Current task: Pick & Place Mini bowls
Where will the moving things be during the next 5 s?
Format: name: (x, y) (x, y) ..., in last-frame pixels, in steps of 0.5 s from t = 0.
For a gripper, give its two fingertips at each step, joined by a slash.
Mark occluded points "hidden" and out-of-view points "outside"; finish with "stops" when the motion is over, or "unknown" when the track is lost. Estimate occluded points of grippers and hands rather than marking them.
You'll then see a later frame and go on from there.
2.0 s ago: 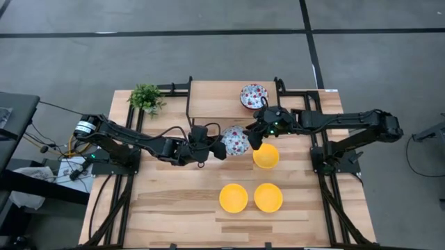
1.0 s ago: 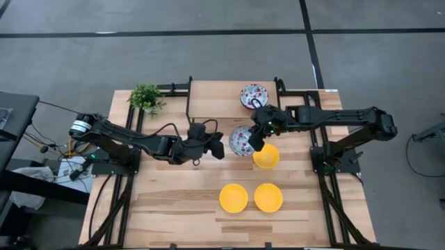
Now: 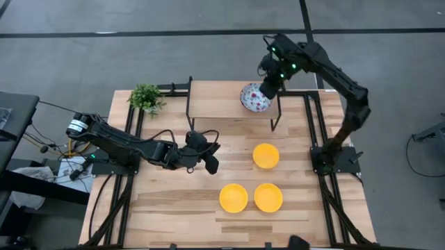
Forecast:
robot's left gripper: (219, 144)/(220, 146) (219, 146)/(220, 147) (205, 142)/(206, 143) stops

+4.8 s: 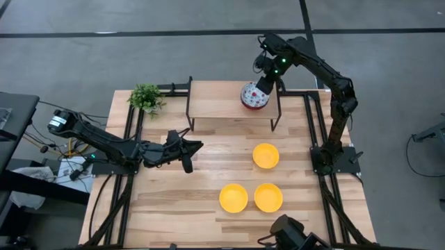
robot's right gripper: (259, 89)/(261, 85) (259, 85)/(261, 82) (257, 89)/(258, 87) (259, 87)/(259, 87) (258, 85)/(258, 85) (255, 90)/(255, 90) stops

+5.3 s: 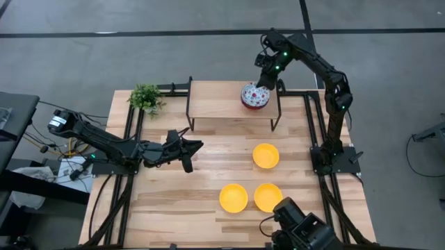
robot's right gripper: (256, 87)/(256, 87) (257, 90)/(257, 90) (255, 96)/(255, 96) (260, 94)/(260, 94) (249, 100)/(249, 100) (250, 98)/(250, 98) (267, 93)/(267, 93) (280, 90)/(280, 90) (271, 96)/(271, 96) (263, 90)/(263, 90) (261, 90)/(261, 90)

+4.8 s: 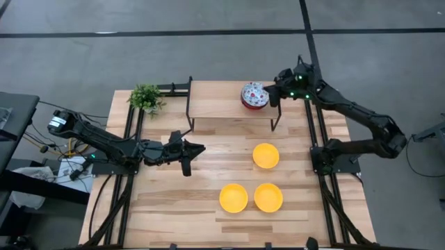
robot's right gripper: (263, 88)/(263, 88) (250, 97)/(250, 97) (241, 98)/(241, 98) (241, 99)/(241, 99) (241, 97)/(241, 97) (253, 82)/(253, 82) (261, 84)/(261, 84) (264, 84)/(264, 84) (266, 94)/(266, 94) (290, 147)/(290, 147) (286, 180)/(287, 179)

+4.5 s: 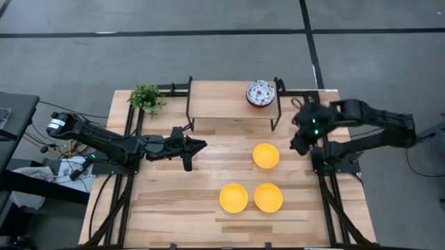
yellow bowl: (268, 198) (268, 198) (268, 198) (268, 198) (269, 198) (270, 199) (253, 173) (236, 146) (225, 126) (218, 110) (212, 106)
robot's left gripper: (207, 143)/(207, 144) (207, 147)/(207, 148) (206, 153)/(206, 155) (206, 156)/(206, 158) (206, 156)/(206, 158) (207, 156)/(207, 158) (207, 155)/(207, 157) (207, 150)/(207, 152) (205, 136)/(205, 142) (195, 112)/(203, 124) (194, 106)/(202, 116)
robot's right gripper: (290, 147)/(290, 147) (286, 180)/(287, 179) (283, 194)/(285, 192) (278, 193)/(283, 189) (279, 192)/(281, 190) (278, 192)/(278, 192) (261, 166)/(261, 166) (244, 133)/(244, 133) (233, 117)/(233, 117) (231, 101)/(231, 101) (225, 96)/(225, 96)

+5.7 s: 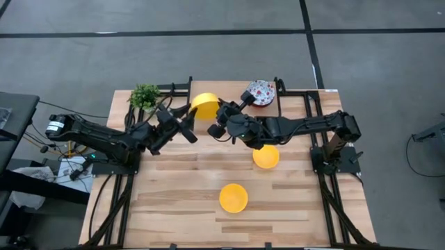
yellow bowl: (205, 106) (204, 107) (204, 107) (206, 89) (213, 89) stops
robot's left gripper: (193, 104)/(198, 109) (193, 104)/(193, 104) (193, 99)/(194, 99) (198, 84)/(198, 84) (206, 82)/(206, 82) (207, 87)/(207, 87) (205, 91)/(205, 91) stops
robot's right gripper: (218, 100)/(218, 100) (215, 105)/(216, 103) (224, 119)/(227, 110) (251, 117)/(257, 109) (273, 125)/(281, 118) (280, 128)/(287, 121) (279, 129)/(286, 122) (283, 125)/(290, 118) (295, 113)/(302, 105) (295, 124)/(298, 116) (295, 126)/(298, 119)

